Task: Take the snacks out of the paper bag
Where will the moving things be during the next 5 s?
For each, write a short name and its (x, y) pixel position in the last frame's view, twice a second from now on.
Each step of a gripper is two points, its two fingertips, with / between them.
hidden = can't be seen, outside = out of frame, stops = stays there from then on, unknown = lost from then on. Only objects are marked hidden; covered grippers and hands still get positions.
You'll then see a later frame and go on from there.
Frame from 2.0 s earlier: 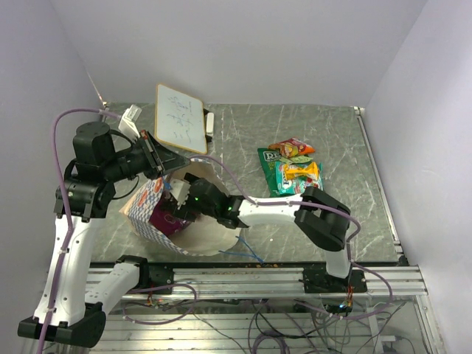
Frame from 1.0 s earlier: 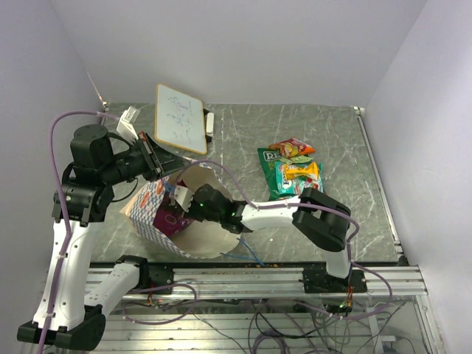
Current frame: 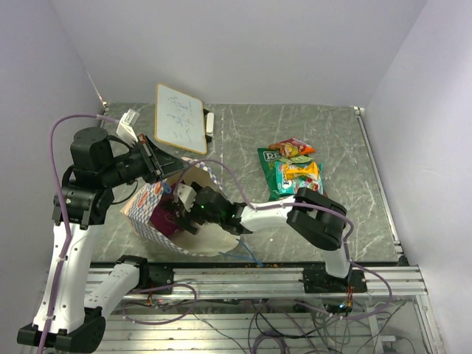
purple snack bag: (169, 213) (170, 211) (176, 210) (185, 208) (198, 195) (215, 169) (284, 121) (299, 141) (297, 151) (298, 156) (298, 156)
orange-red snack bag: (292, 148) (292, 148) (292, 148) (292, 148) (292, 148) (292, 148) (292, 148) (292, 148) (291, 148) (286, 143) (284, 139)
robot's left gripper: (189, 164)/(189, 164) (189, 164)/(189, 164) (188, 168)/(188, 168) (187, 168)/(187, 168) (183, 165)/(183, 165) (178, 169)/(178, 169) (177, 169)/(177, 169) (185, 150)/(185, 150) (190, 153)/(190, 153) (192, 156)/(192, 156) (192, 158)/(192, 158)
robot's right gripper: (180, 222)/(192, 199) (179, 208)/(181, 205) (188, 207)/(189, 205) (195, 203)/(196, 201) (214, 195)/(215, 193) (236, 169)/(237, 167) (297, 123)/(300, 122) (311, 139)/(313, 139) (308, 150)/(310, 150) (307, 160)/(311, 160) (303, 161)/(316, 159)

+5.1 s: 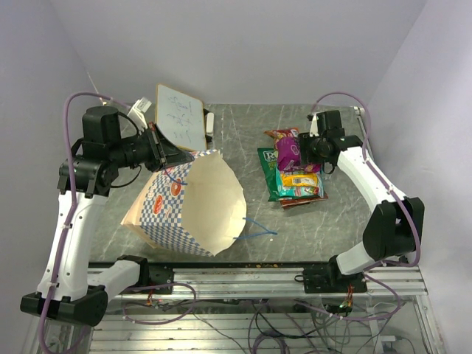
blue checkered paper bag: (185, 204) (184, 203) (184, 201) (186, 192) (188, 183) (190, 187) (197, 181) (199, 174) (197, 172) (187, 171) (186, 171)
orange-red snack bag: (284, 139) (281, 133) (280, 127) (280, 127) (280, 127) (280, 127) (280, 127) hidden hidden hidden (280, 127)
robot's left gripper: (192, 158)/(192, 158) (191, 154)/(191, 154) (190, 147)/(190, 147) (197, 121)/(197, 121) (195, 172)/(195, 172) (200, 137)/(200, 137) (201, 128)/(201, 128) (151, 126)/(157, 121) (125, 133)/(148, 118) (133, 131)/(155, 118) (98, 95)/(133, 98)
robot's right gripper: (302, 161)/(318, 159) (300, 159)/(322, 156) (254, 168)/(272, 163) (225, 213)/(231, 210) (225, 227)/(234, 220) (241, 196)/(262, 184) (253, 152)/(286, 147) (244, 151)/(277, 149) (240, 145)/(274, 143) (236, 150)/(270, 145) (291, 114)/(325, 116)

